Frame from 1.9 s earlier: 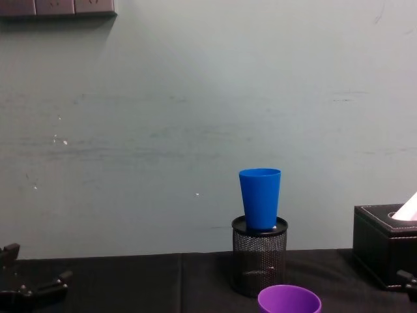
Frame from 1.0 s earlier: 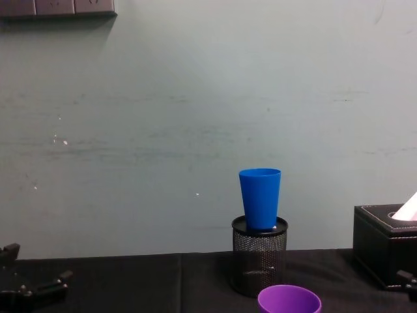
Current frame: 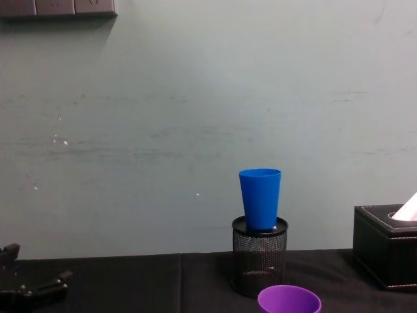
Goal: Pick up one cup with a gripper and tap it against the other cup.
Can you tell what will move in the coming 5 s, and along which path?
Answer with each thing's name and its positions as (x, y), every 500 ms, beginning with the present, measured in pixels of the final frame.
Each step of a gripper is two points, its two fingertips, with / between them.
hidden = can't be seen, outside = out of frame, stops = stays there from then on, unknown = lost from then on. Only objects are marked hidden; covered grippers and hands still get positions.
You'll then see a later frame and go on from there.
purple plastic cup: (289, 308) (289, 308) (289, 308) (289, 308) (289, 308) (287, 308) (298, 262) (299, 232) (297, 220) stops
robot's right gripper: outside outside outside/(334, 291) outside/(303, 293) outside/(296, 291) outside/(292, 294) (274, 261)/(299, 240) (280, 199)/(305, 185) (276, 197)/(300, 183) stops

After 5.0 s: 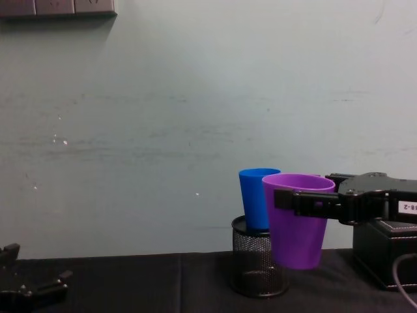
purple plastic cup: (297, 220) (297, 220) (297, 220) (297, 220) (296, 220) (292, 223) (287, 226) (279, 225) (267, 218) (263, 214) (261, 208)
robot's right gripper: (276, 197)/(301, 183) (276, 197)/(301, 183) (276, 197)/(301, 183) (276, 197)/(301, 183) (276, 197)/(301, 183) (276, 197)/(301, 183) (275, 207)/(300, 193) (256, 206)/(282, 193) (247, 200)/(273, 190) (244, 196)/(271, 188) (242, 190)/(268, 182)

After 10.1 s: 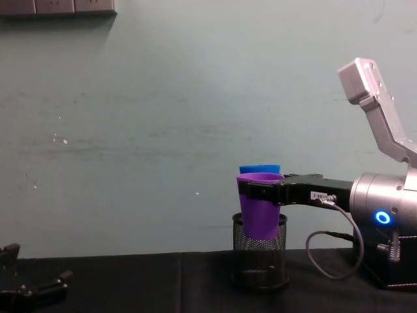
purple plastic cup: (261, 205) (259, 207) (274, 235) (289, 267) (300, 295) (300, 300) (300, 304) stops
robot's right gripper: (242, 186)/(268, 179) (240, 188)/(267, 180) (253, 213)/(280, 201) (267, 252)/(294, 234) (279, 292)/(306, 271) (277, 306)/(305, 286) (276, 307)/(306, 284) (272, 297)/(311, 269) (293, 234)/(337, 216) (346, 248)/(398, 238) (354, 270)/(407, 260)

